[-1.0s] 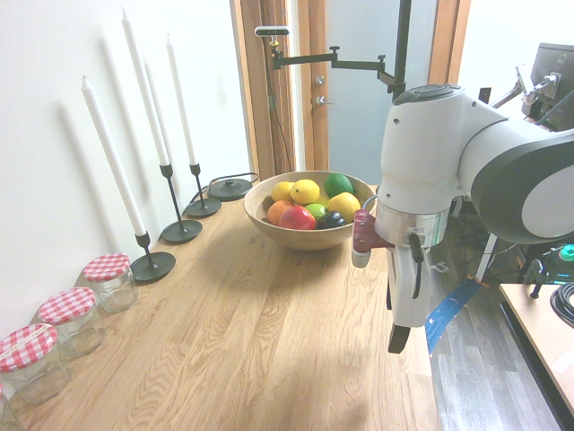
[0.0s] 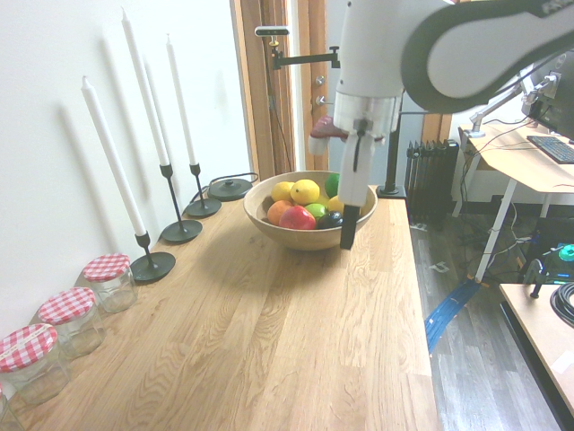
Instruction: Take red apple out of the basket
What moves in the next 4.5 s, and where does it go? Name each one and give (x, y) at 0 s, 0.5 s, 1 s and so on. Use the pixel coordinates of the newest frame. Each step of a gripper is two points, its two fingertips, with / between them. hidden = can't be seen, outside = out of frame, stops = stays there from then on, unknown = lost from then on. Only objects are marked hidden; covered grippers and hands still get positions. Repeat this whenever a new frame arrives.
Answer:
red apple: (297, 222) (297, 222) (297, 222) (297, 222) (297, 223) (294, 209) (283, 171) (269, 214) (255, 278) (241, 341)
gripper: (349, 215)/(342, 238) (322, 173)/(318, 190) (294, 190)/(289, 208) (293, 208)/(288, 227) (298, 214)/(293, 232) (301, 215)/(297, 229) (294, 158)/(285, 171) (255, 220)/(238, 242) (248, 307)/(232, 337) (245, 324)/(227, 355)

